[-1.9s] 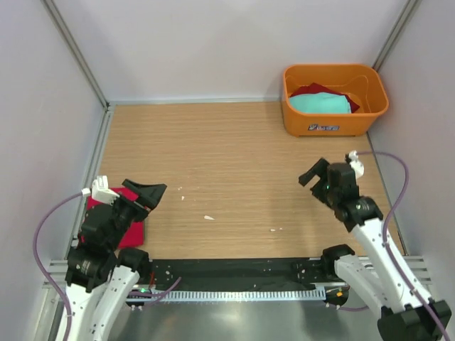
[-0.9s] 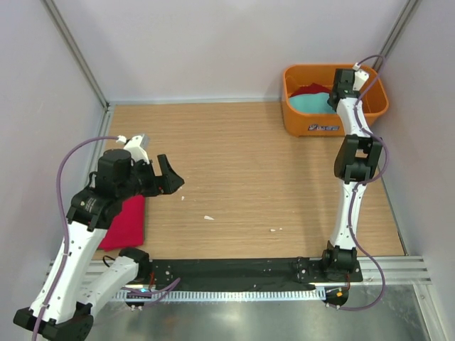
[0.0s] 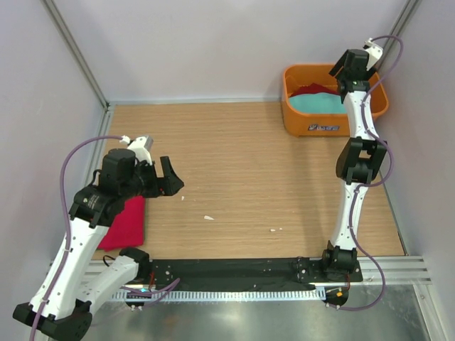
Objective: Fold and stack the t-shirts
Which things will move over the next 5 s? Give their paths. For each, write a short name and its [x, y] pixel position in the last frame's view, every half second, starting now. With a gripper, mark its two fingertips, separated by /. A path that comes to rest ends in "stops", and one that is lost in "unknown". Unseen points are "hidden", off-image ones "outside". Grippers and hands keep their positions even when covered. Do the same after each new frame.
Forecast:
teal t-shirt: [320, 105] [320, 105] [320, 105] [320, 105] [320, 105] [319, 105] [317, 102] [344, 44] [257, 129] [236, 169] [235, 171]
robot's left gripper: [160, 184]/[183, 183] [159, 184]/[182, 183] [159, 185]/[182, 185] [159, 185]/[183, 184] [160, 185]/[183, 185] [160, 185]/[183, 185] [161, 185]/[184, 185] [164, 188]/[187, 182] [171, 187]/[189, 179] [190, 201]/[205, 196] [196, 176]/[211, 170]
robot's right gripper: [338, 71]/[354, 81] [334, 96]/[338, 99] [331, 95]/[334, 97] [334, 91]/[334, 91] [332, 70]/[343, 80] [310, 102]/[321, 109] [320, 99]/[320, 100] [359, 30]/[359, 30] [269, 97]/[280, 106] [260, 193]/[268, 195] [267, 174]/[279, 177]

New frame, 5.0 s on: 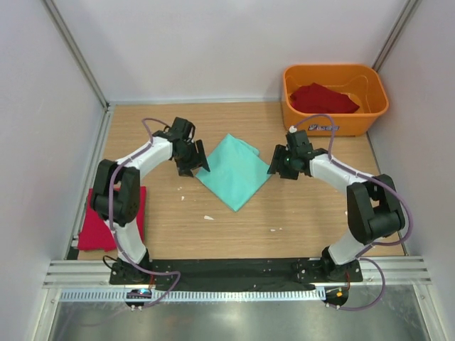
teal t-shirt: [235, 171] [235, 171] [240, 170] [245, 175] [225, 197] [225, 197] [226, 196] [231, 192] [233, 190] [245, 192] [256, 195]
robot's left gripper: [195, 176]/[209, 170] [200, 179]/[205, 177] [207, 167]/[207, 167] [196, 158]/[206, 158] [183, 192]/[197, 192] [181, 224]/[195, 222] [191, 225]/[197, 224] [185, 198]/[185, 198] [145, 169]/[145, 169] [161, 156]/[176, 154] [166, 189]/[182, 185]
robot's right gripper: [268, 173]/[280, 176] [265, 168]/[274, 172] [280, 165]/[280, 165] [254, 136]/[268, 139] [270, 189]/[284, 191] [260, 203]/[271, 203] [261, 202]/[268, 201] [279, 184]/[279, 184] [321, 168]/[321, 168] [323, 158]/[332, 162] [295, 187]/[314, 194]

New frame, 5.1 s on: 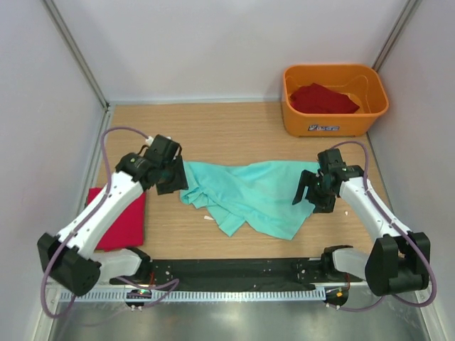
robot's left gripper: [174, 190]/[187, 187] [189, 182]/[201, 180] [192, 186]/[196, 186] [189, 178]/[189, 178] [175, 176]/[175, 176] [170, 177]/[170, 177] [173, 178]/[173, 178] stops
robot's right gripper: [294, 203]/[313, 210] [295, 199]/[313, 207] [288, 211]/[307, 218] [285, 233]/[298, 238] [288, 227]/[288, 227] [286, 185]/[298, 189] [290, 219]/[296, 221] [284, 229]/[294, 234] [286, 221]/[294, 228] [286, 223]/[289, 227] [287, 225]/[294, 231]

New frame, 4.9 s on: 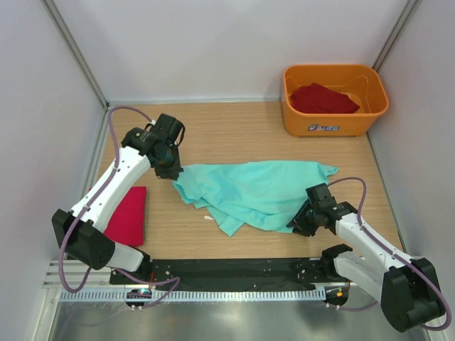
teal t-shirt: [252, 193] [252, 193] [252, 193] [248, 191] [223, 182] [209, 161] [224, 197] [231, 199] [235, 132] [213, 98] [208, 156]
robot's left gripper: [176, 178]/[176, 178] [177, 179]/[177, 179] [179, 180]/[179, 180] [178, 179]/[178, 179] [155, 143]/[155, 143] [117, 114]/[117, 114] [96, 137]/[96, 137] [186, 92]/[186, 92] [167, 69]/[167, 69] [116, 45]/[116, 45] [85, 60]/[85, 60]
robot's right gripper: [288, 226]/[293, 230] [287, 227]/[296, 234] [288, 226]/[292, 232] [291, 228]/[291, 228] [308, 161]/[308, 161] [346, 132]/[346, 132] [363, 161]/[363, 161] [322, 145]/[322, 145] [322, 125]/[322, 125] [342, 103]/[342, 103] [351, 127]/[351, 127]

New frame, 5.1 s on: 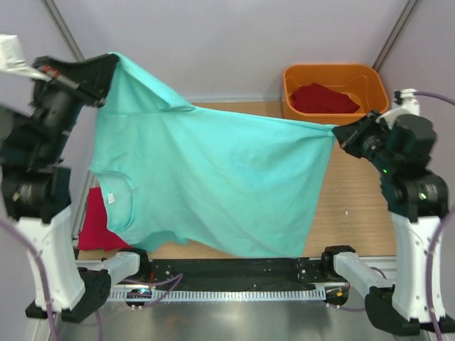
teal t-shirt: [206, 172] [238, 203] [236, 196] [233, 188] [233, 195] [233, 202] stops
robot's left gripper: [117, 52]/[117, 52] [191, 116]/[191, 116] [180, 108]/[197, 100] [187, 152]/[197, 150] [179, 199]/[191, 197] [189, 166]/[198, 164] [192, 146]/[201, 143] [175, 127]/[184, 118] [180, 133]/[185, 123] [183, 133]/[186, 125] [183, 128]/[183, 128]
robot's right gripper: [335, 128]/[335, 128] [313, 147]/[315, 147] [311, 131]/[324, 136] [274, 180]/[288, 181] [271, 188]/[286, 190] [271, 188]/[286, 190] [272, 182]/[285, 185] [284, 154]/[297, 162] [286, 152]/[298, 160] [288, 151]/[300, 160] [295, 149]/[301, 156]

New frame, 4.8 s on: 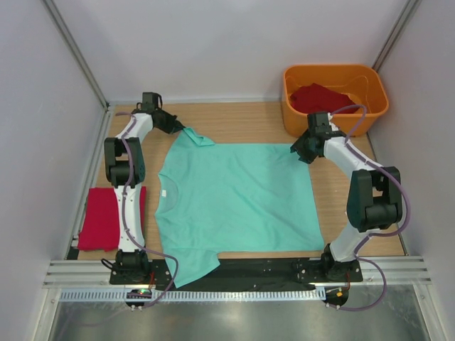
teal t-shirt: [233, 202] [233, 201] [233, 202] [234, 202] [235, 203] [235, 209] stops
robot's left gripper: [184, 128]/[184, 128] [184, 119]/[184, 119] [188, 127]/[188, 127] [185, 124]/[185, 124] [179, 146]/[179, 146] [173, 169]/[173, 169] [171, 180]/[171, 180] [169, 189]/[170, 187] [160, 182]/[168, 175] [166, 179]/[174, 172] [173, 211]/[178, 206]
robot's right gripper: [293, 152]/[300, 158] [300, 144]/[305, 152] [301, 142]/[305, 150] [303, 141]/[303, 141] [302, 150]/[302, 150] [304, 154]/[304, 154] [304, 165]/[304, 165] [304, 169]/[305, 170] [303, 165]/[312, 170] [298, 160]/[307, 165] [294, 164]/[305, 169]

